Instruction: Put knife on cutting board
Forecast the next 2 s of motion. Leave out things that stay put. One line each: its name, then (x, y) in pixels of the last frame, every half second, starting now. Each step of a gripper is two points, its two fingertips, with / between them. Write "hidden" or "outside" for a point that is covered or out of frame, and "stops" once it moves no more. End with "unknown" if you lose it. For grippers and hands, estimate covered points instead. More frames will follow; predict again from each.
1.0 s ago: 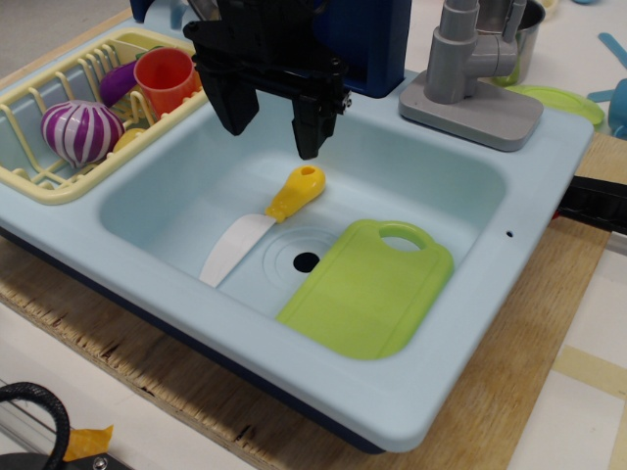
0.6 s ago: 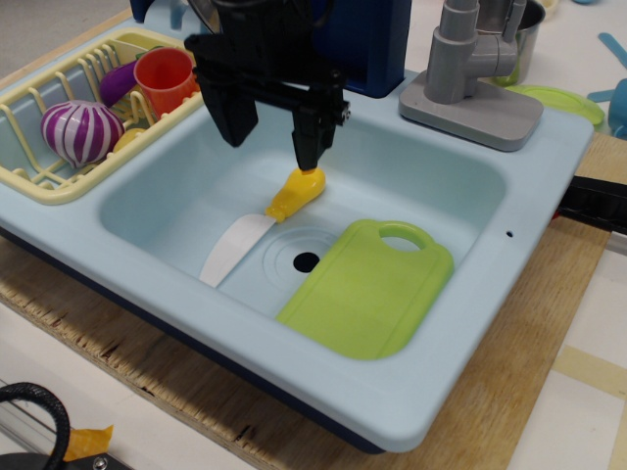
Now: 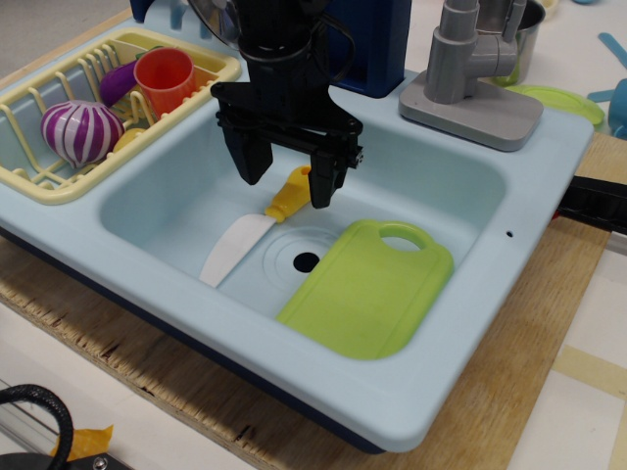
toy knife with yellow handle: (263, 224) (263, 225) (266, 226) (265, 215) (304, 211)
black robot gripper: (252, 183)/(320, 207) (257, 202)/(317, 223) (271, 206)/(308, 219) (271, 195)/(308, 208) (309, 189)/(350, 203)

